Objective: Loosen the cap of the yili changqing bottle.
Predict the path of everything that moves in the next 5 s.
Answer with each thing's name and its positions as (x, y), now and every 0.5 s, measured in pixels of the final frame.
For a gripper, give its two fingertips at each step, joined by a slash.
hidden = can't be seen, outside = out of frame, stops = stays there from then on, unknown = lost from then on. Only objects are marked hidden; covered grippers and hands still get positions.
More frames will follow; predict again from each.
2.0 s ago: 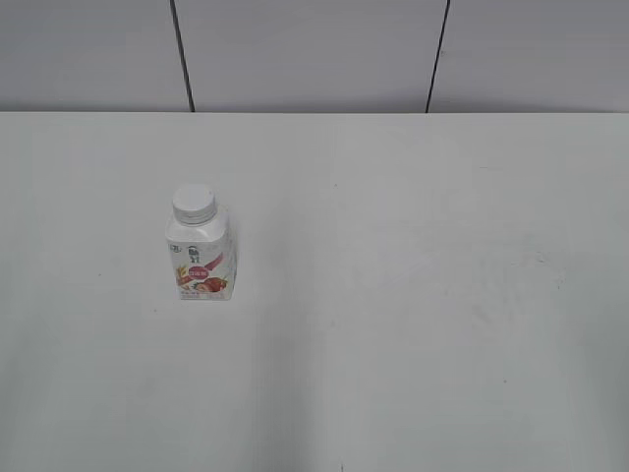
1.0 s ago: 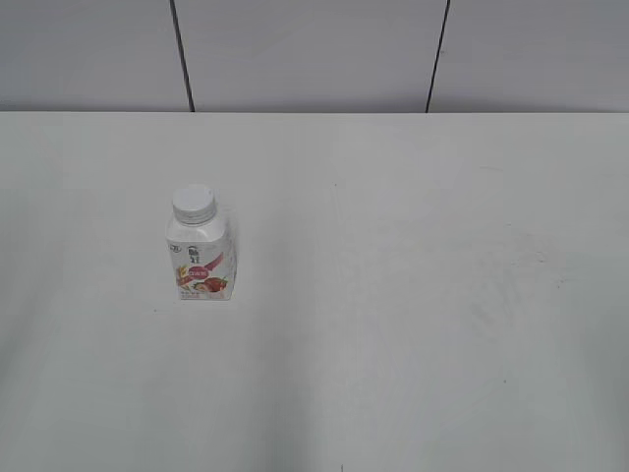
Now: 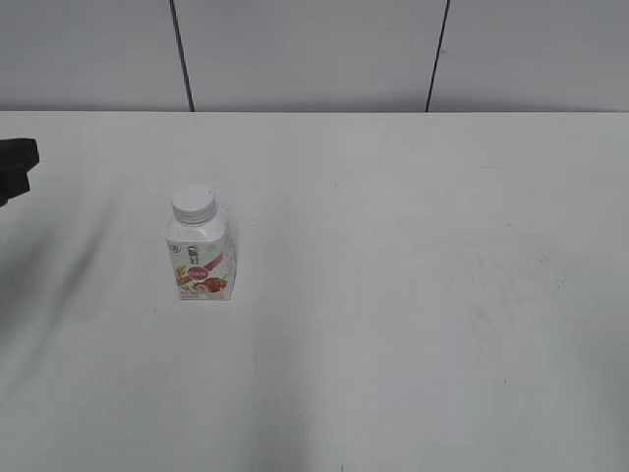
white yogurt bottle: (202, 252) (202, 252) (202, 252) (202, 252) (203, 251) (203, 251) (203, 251) (204, 250) (204, 249) (276, 252) (315, 258)
white bottle cap: (194, 201) (194, 201) (194, 201) (194, 201) (194, 200) (196, 200) (196, 200) (196, 199) (196, 198) (272, 200) (315, 207)
robot's left gripper: outside/(24, 145) (31, 182)/(58, 206) (92, 191)/(110, 227) (141, 226)/(143, 264) (196, 235)/(193, 272) (206, 239)/(202, 277) (217, 250)/(213, 288) (218, 248)/(216, 284) (220, 254)/(218, 278) (300, 257)/(297, 284) (330, 265)/(329, 292)

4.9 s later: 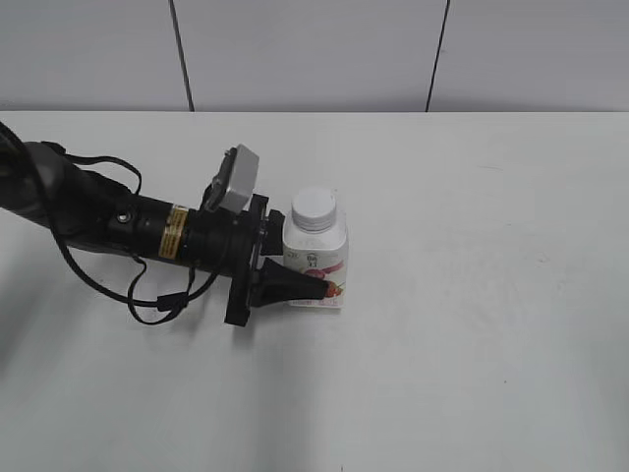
white yogurt bottle: (316, 258) (315, 262) (315, 267) stops
white bottle cap: (314, 206) (315, 212) (315, 217) (315, 223) stops
robot's left gripper: (331, 258)/(329, 286) (329, 271)/(328, 298) stops
robot's right gripper: outside outside outside outside outside (613, 148)/outside outside (426, 133)/(482, 151) (301, 167)/(356, 182) (282, 189)/(336, 200) (287, 197)/(341, 206)

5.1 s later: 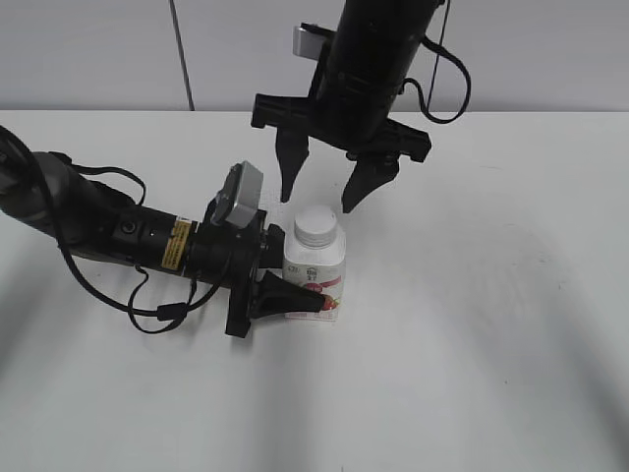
white bottle cap: (316, 223) (316, 223) (316, 223) (316, 222) (317, 222) (317, 222) (316, 223) (315, 222) (320, 206) (374, 184) (489, 220)
robot's right gripper: (286, 198)/(340, 207) (280, 218)/(334, 225) (288, 218)/(338, 223) (293, 227)/(341, 231) (296, 227)/(337, 231) (300, 237)/(329, 222) (310, 243)/(319, 217) (314, 243)/(315, 215) (316, 228)/(319, 200) (357, 189)/(374, 166) (482, 215)/(507, 210)

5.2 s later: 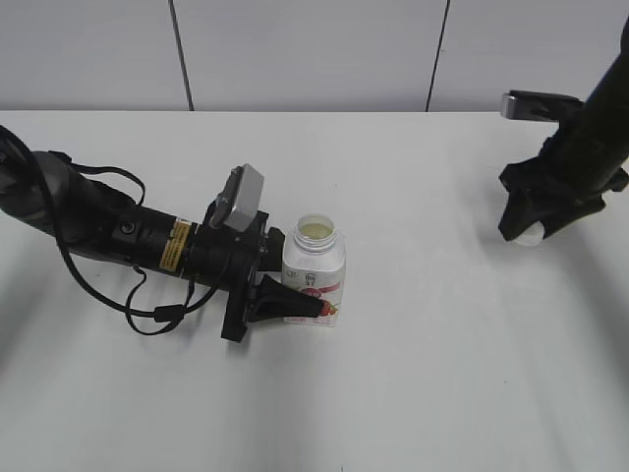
white bottle cap: (526, 231) (551, 261) (552, 266) (548, 270) stops
robot's left gripper: (326, 279)/(324, 307) (326, 280)/(324, 307) (326, 280)/(324, 307) (326, 279)/(324, 306) (332, 265)/(329, 307) (336, 217)/(332, 263) (286, 110)/(304, 147) (59, 71)/(115, 89) outside/(38, 110) outside outside
robot's right gripper: (506, 237)/(533, 234) (535, 271)/(563, 270) (537, 268)/(567, 266) (531, 268)/(573, 267) (531, 269)/(574, 268) (535, 253)/(578, 252) (554, 179)/(599, 179) (568, 127)/(615, 130) (589, 99)/outside outside outside

